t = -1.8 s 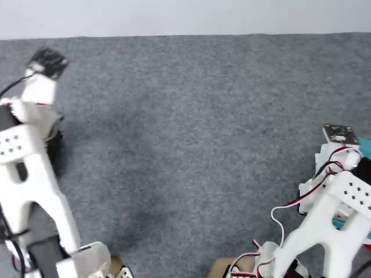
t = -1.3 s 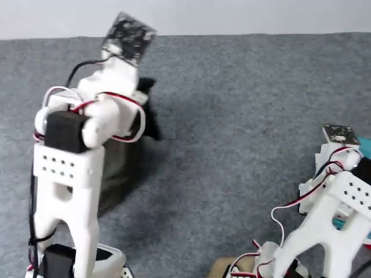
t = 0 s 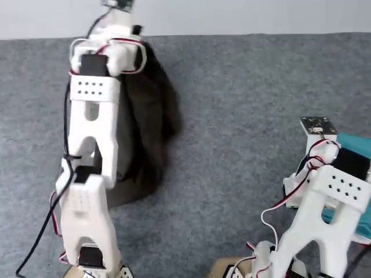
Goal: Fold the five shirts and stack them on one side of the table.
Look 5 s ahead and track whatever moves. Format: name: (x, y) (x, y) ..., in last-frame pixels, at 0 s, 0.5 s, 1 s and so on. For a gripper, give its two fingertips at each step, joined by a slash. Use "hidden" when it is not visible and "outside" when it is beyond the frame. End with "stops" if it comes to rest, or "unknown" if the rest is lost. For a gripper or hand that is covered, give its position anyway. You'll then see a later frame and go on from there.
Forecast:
dark olive T-shirt: (131, 131) (128, 134) (128, 141) (128, 141) (128, 141) (135, 142) (148, 144) (175, 136) (180, 134) stops
left gripper: (129, 46)/(136, 49) (90, 55)/(107, 56) (34, 71)/(56, 72) outside outside outside outside outside outside outside outside
right gripper: (288, 196)/(298, 193) (264, 192)/(274, 188) (214, 185)/(225, 178) (152, 172)/(165, 161) (118, 173)/(133, 160) (147, 163)/(157, 155) (191, 141)/(196, 137) (233, 121)/(238, 117) (222, 122)/(233, 116) (204, 159)/(216, 150) (191, 197)/(205, 184)

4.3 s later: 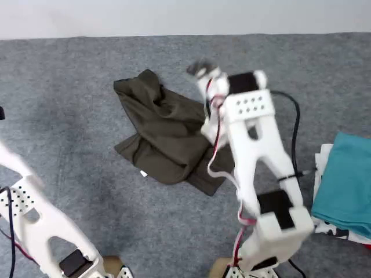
dark olive T-shirt: (180, 134) (180, 134) (180, 134) (180, 133) (185, 132) (192, 131) (199, 130) stops
left gripper: outside outside outside outside outside outside (61, 107)/(79, 110) (111, 131)/(124, 142) (150, 151)/(159, 166) (155, 154)/(162, 164) (159, 156)/(164, 163)
right gripper: (209, 144)/(221, 137) (196, 182)/(209, 170) (192, 193)/(206, 182) (195, 183)/(204, 177) (219, 166)/(223, 162) (256, 145)/(260, 141) (292, 124)/(296, 121) (300, 121)/(304, 117) (301, 122)/(305, 118) (302, 124)/(305, 120) (303, 126)/(306, 122)

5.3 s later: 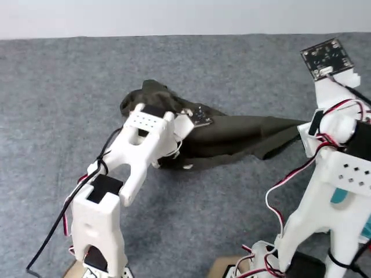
dark olive T-shirt: (201, 129) (205, 129) (209, 129) (201, 161) (194, 188) (195, 195) (199, 194) (203, 179) (200, 165) (199, 152) (199, 142)
left gripper: (162, 158)/(165, 162) (123, 122)/(126, 126) (83, 86)/(86, 90) (38, 123)/(43, 125) (2, 153)/(7, 154) (1, 161)/(4, 164) (0, 168)/(2, 173) (7, 159)/(10, 164) (23, 128)/(27, 134) (54, 104)/(58, 110) (81, 84)/(84, 90)
right gripper: (303, 127)/(307, 123) (314, 118)/(319, 114) (325, 109)/(330, 106) (349, 137)/(353, 134) (369, 161)/(370, 158) (369, 171)/(370, 168) (369, 178)/(370, 174) (367, 157)/(369, 153) (361, 103)/(366, 99) (338, 69)/(343, 66) (311, 55)/(315, 50)

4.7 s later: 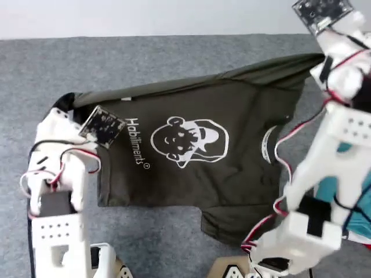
dark olive T-shirt: (200, 146) (197, 139) (196, 132) (196, 134) (195, 152) (195, 157) (196, 163) (196, 167) (196, 168) stops
left gripper: (73, 94)/(76, 101) (88, 75)/(91, 80) (100, 60)/(104, 64) (106, 68)/(110, 72) (109, 98)/(113, 102) (109, 119)/(111, 124) (109, 137)/(112, 141) (109, 157)/(111, 162) (109, 163)/(111, 167) (110, 168)/(111, 172) (106, 171)/(108, 176)
right gripper: (322, 60)/(325, 56) (301, 50)/(305, 45) (285, 41)/(289, 37) (278, 53)/(282, 49) (269, 98)/(273, 94) (263, 121)/(266, 117) (259, 162)/(263, 158) (256, 197)/(260, 193) (255, 211)/(259, 207) (254, 225)/(258, 221) (255, 225)/(261, 217)

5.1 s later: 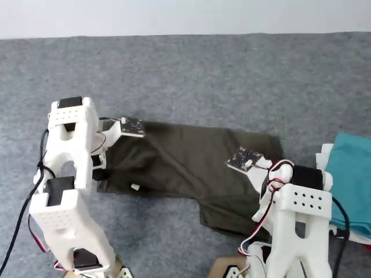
left gripper: (106, 171)/(107, 176) (101, 170)/(103, 179) (83, 155)/(85, 172) (83, 140)/(89, 156) (111, 150)/(115, 162) (108, 173)/(111, 181) (109, 151)/(113, 158) (126, 150)/(128, 157) (173, 169)/(173, 178) (219, 199)/(215, 212) (230, 209)/(226, 225)
right gripper: (256, 224)/(262, 216) (256, 223)/(263, 214) (256, 223)/(263, 214) (256, 223)/(263, 214) (256, 215)/(265, 206) (257, 213)/(266, 204) (260, 204)/(270, 196) (278, 189)/(290, 184) (313, 187)/(326, 185) (323, 203)/(336, 202) (317, 213)/(331, 213)

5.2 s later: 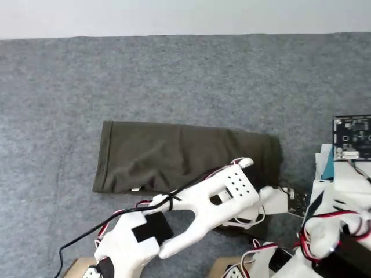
dark olive T-shirt: (195, 170) (195, 170) (195, 170) (195, 170) (195, 170) (192, 165) (188, 160) stops
left gripper: (233, 212)/(228, 228) (237, 219)/(231, 238) (238, 219)/(232, 237) (242, 223)/(239, 232) (245, 224)/(243, 230) (242, 201)/(241, 206) (237, 172)/(238, 177) (226, 160)/(229, 167) (214, 147)/(220, 157) (188, 124)/(197, 135) (162, 104)/(175, 114)

